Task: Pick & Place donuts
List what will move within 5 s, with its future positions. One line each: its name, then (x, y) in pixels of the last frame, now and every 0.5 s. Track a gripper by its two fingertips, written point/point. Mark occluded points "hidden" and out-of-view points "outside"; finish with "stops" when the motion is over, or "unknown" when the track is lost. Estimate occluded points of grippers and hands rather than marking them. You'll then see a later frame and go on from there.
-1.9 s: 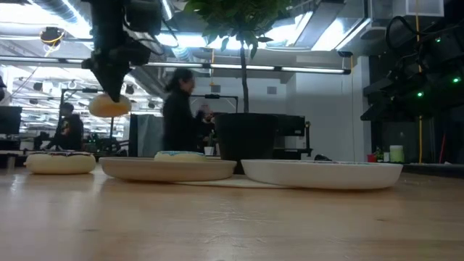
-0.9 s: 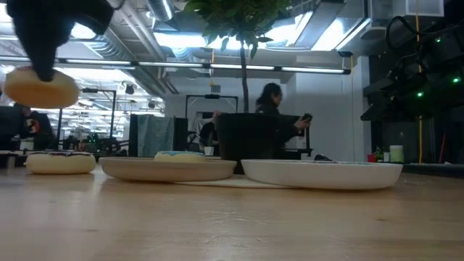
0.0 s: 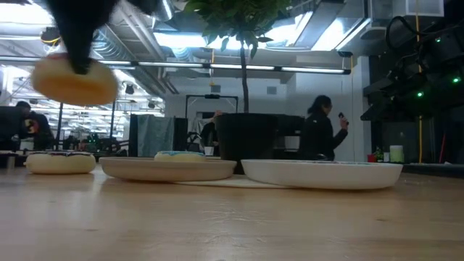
pink-iced donut: (75, 80) (167, 106) (177, 125) (187, 145) (190, 154) stops
robot's left gripper: (81, 76)/(81, 76) (172, 100)/(173, 100) (189, 132)/(190, 133) (197, 149)/(198, 150) (194, 148)/(200, 152) (181, 137)/(192, 144) (198, 114)/(216, 113) (169, 93)/(196, 80) (123, 84)/(153, 56) (34, 86)/(47, 54) (38, 107)/(39, 86)

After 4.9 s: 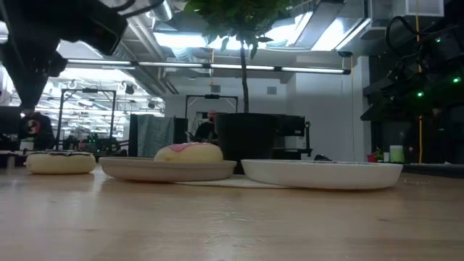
chocolate-iced donut: (60, 162) (60, 162) (60, 162) (60, 162) (61, 163) (65, 163) (62, 162) (56, 149) (51, 127) hidden hidden
robot's left gripper: (32, 104)/(34, 81) (45, 136)/(49, 124) (64, 143)/(74, 136) (68, 145)/(79, 141) (59, 155)/(70, 153) (60, 160)/(70, 159) (59, 160)/(63, 159) (53, 151)/(54, 151) (54, 121)/(54, 120) outside outside

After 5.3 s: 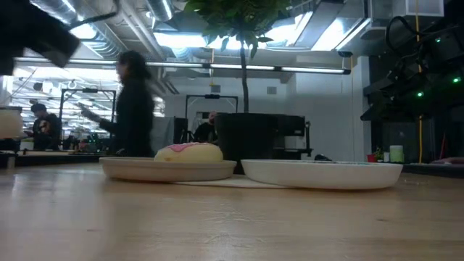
pink-iced donut: (189, 156) (189, 156) (189, 156) (197, 156) (205, 155) stops
chocolate-iced donut: (0, 123) (75, 133) (114, 143) (128, 145) (143, 148) stops
robot's left gripper: outside (75, 129)/(76, 129) (108, 137)/(109, 137) (120, 146)/(122, 145) (135, 145)/(137, 145) (131, 147)/(134, 146) (126, 147)/(138, 143) (127, 138)/(140, 132) (115, 117)/(125, 108) (92, 102)/(95, 87) (98, 92)/(94, 62)

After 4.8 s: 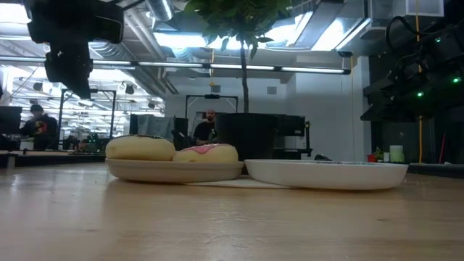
robot's left gripper: (90, 97)/(88, 74) (112, 89)/(108, 63) (111, 71)/(104, 42) (120, 58)/(108, 29) (124, 80)/(122, 59) (126, 72)/(116, 52) (128, 65)/(113, 47) stops

